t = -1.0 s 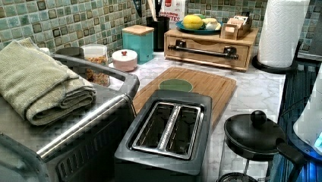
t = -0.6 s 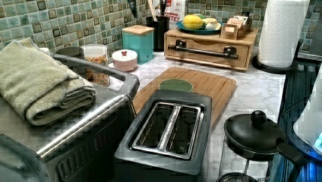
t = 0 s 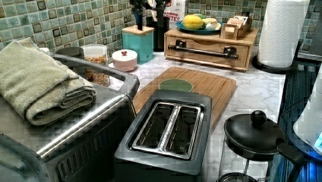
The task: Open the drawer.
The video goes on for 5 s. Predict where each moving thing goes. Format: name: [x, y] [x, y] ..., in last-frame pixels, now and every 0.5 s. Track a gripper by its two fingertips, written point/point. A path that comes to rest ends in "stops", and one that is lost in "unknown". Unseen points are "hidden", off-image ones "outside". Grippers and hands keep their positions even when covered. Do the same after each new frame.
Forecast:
wooden drawer with black handle: [208, 47] [208, 47] [208, 47] [208, 47] [208, 47] [208, 47] [208, 47] [208, 47] [208, 47] [207, 50] [203, 54]
black robot gripper: [140, 30]/[159, 24] [157, 29]/[172, 21] [174, 24]/[187, 17] [184, 30]/[196, 21] [181, 35]/[194, 26] [181, 42]/[194, 32] [188, 52]/[199, 41] [189, 59]/[201, 49] [188, 66]/[200, 55] [186, 69]/[198, 58] [176, 76]/[190, 65]

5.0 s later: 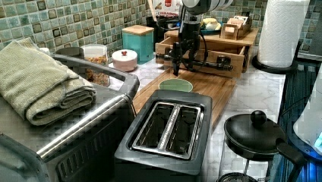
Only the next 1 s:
wooden drawer with black handle: [203, 54] [198, 60] [197, 61]
black robot gripper: [176, 76]/[190, 65] [167, 83]/[183, 72] [166, 83]/[182, 73]

